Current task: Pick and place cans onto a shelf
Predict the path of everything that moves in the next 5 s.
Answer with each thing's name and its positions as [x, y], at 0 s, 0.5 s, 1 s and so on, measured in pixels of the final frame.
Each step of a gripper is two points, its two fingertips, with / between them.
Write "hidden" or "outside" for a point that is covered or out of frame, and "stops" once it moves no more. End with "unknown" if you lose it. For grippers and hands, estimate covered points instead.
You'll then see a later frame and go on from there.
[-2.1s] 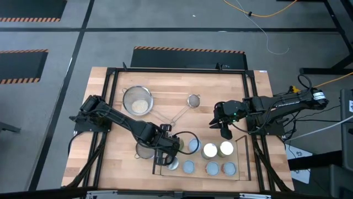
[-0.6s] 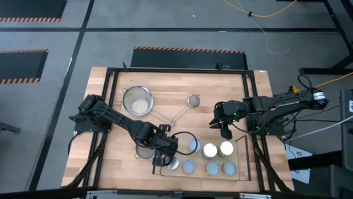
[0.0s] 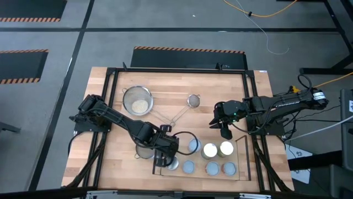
robot's left gripper: [171, 146]/[170, 151] [183, 142]/[183, 145] [150, 116]/[149, 119] [143, 117]/[142, 121] [137, 113]/[137, 116] [139, 112]/[139, 115] stops
robot's right gripper: [210, 128]/[210, 125] [210, 128]/[210, 125] [210, 128]/[210, 125] [210, 128]/[210, 125] [210, 128]/[210, 125] [210, 128]/[210, 125] [224, 126]/[222, 123] [233, 128]/[231, 124] [223, 121]/[221, 118] [221, 121]/[220, 117] [227, 121]/[226, 117]

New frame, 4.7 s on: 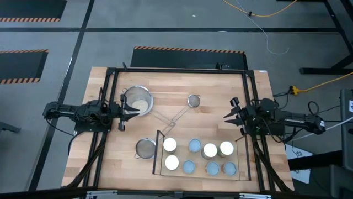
robot's right gripper: [224, 121]/[223, 117] [225, 120]/[224, 117] [223, 118]/[222, 114] [223, 118]/[222, 114] [223, 117]/[222, 114] [223, 117]/[222, 114] [223, 117]/[222, 114] [221, 109]/[222, 106] [221, 109]/[221, 106] [221, 105]/[222, 102] [221, 105]/[222, 102]

